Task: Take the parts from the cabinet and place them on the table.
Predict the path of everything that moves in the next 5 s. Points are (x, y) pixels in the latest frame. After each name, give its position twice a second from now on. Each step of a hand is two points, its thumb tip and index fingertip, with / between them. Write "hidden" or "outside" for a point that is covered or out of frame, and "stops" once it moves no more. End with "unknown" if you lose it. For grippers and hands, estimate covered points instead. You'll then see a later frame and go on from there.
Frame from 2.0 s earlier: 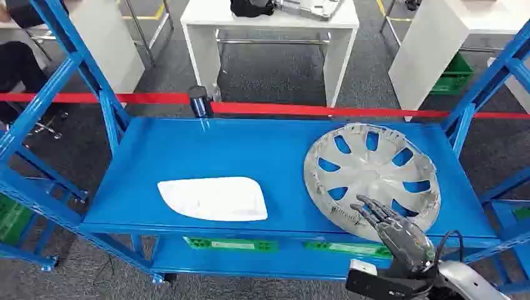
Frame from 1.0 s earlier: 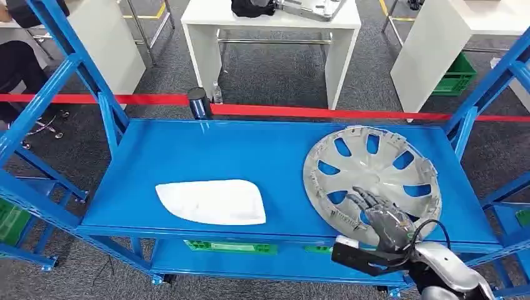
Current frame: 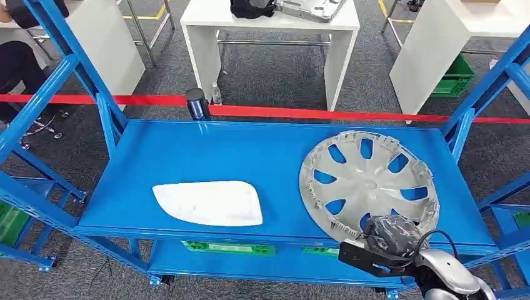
grey plastic hubcap: (369, 189) (381, 191) (389, 198) (329, 180) (285, 192) (251, 224) (236, 243) (232, 254) (228, 265) (232, 263) (238, 258)
right robot hand: (365, 235)/(364, 225) (364, 237)/(364, 227) (369, 239)/(369, 229) (363, 220)/(369, 203) (367, 230)/(371, 209) (377, 259)/(373, 236) (388, 277)/(383, 256) (400, 287)/(398, 271) (412, 298)/(414, 286) (410, 299)/(413, 287) (406, 298)/(409, 283)

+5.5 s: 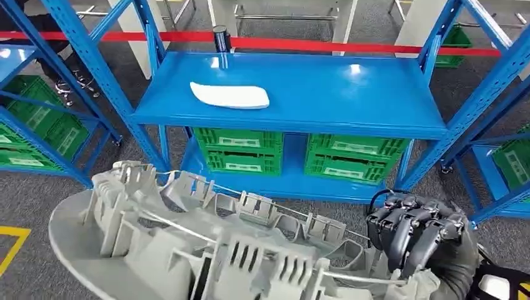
grey plastic hubcap: (244, 253) (240, 250) (236, 248) (234, 254) (241, 255) (244, 253) (258, 240) (256, 246) (254, 252) (243, 269) (246, 261)
right robot hand: (402, 297)/(404, 280) (390, 288)/(393, 266) (379, 278)/(381, 253) (388, 285)/(389, 262) (391, 289)/(393, 266) (398, 290)/(400, 267) (420, 289)/(422, 268) (420, 293)/(422, 280) (419, 298)/(422, 293) (421, 299)/(425, 299) (418, 299)/(420, 291)

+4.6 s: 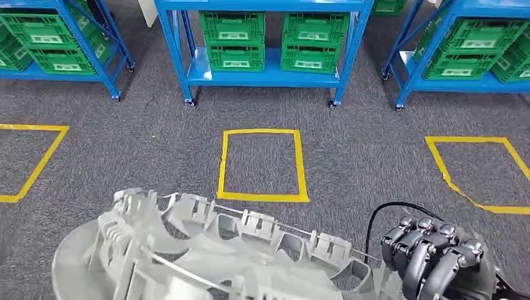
grey plastic hubcap: (238, 276) (248, 258) (234, 252) (229, 246) (225, 244) (218, 246) (205, 258) (201, 262) (200, 264) stops
right robot hand: (422, 299)/(426, 299) (417, 299)/(419, 289) (409, 287)/(411, 265) (395, 278)/(396, 253) (382, 276)/(378, 254) (369, 277)/(362, 258) (362, 285)/(355, 266) (355, 288)/(347, 272) (353, 290)/(346, 275) (352, 288)/(345, 275) (349, 287)/(341, 274)

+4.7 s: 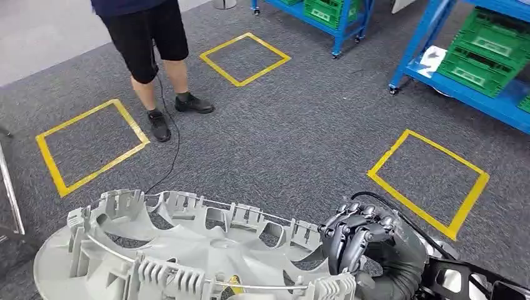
grey plastic hubcap: (199, 263) (200, 269) (192, 272) (192, 274) (196, 275) (198, 272) (199, 269) stops
right robot hand: (351, 287)/(344, 273) (348, 287)/(340, 274) (341, 286)/(332, 275) (342, 286)/(334, 278) (347, 287)/(339, 279) (349, 286)/(341, 277) (351, 286)/(343, 275) (352, 284)/(344, 271) (351, 283)/(344, 268) (351, 285)/(343, 270) (345, 278)/(338, 265)

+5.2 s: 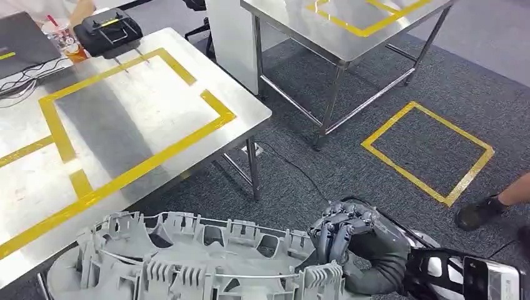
grey plastic hubcap: (197, 267) (203, 270) (201, 276) (204, 278) (205, 277) (203, 275) (208, 267) (237, 236) (266, 206) (308, 173) (347, 148)
right robot hand: (342, 275)/(335, 264) (341, 283)/(333, 272) (339, 284)/(331, 273) (338, 285)/(330, 275) (337, 284)/(330, 274) (337, 282)/(329, 272) (335, 276)/(327, 264) (326, 253)/(322, 239) (317, 230)/(317, 213) (335, 197)/(333, 181) (357, 169)/(355, 156)

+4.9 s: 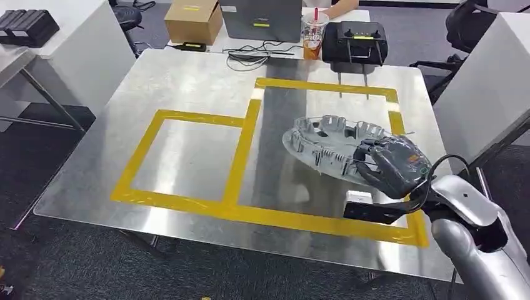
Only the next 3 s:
grey plastic hubcap: (344, 149) (360, 144) (344, 142) (351, 147) (352, 147) (352, 140) (354, 130)
right robot hand: (358, 169)/(355, 155) (356, 171)/(353, 158) (342, 169)/(331, 151) (314, 154)/(300, 131) (399, 196)/(412, 144) (469, 251)/(498, 188) (470, 282)/(492, 233)

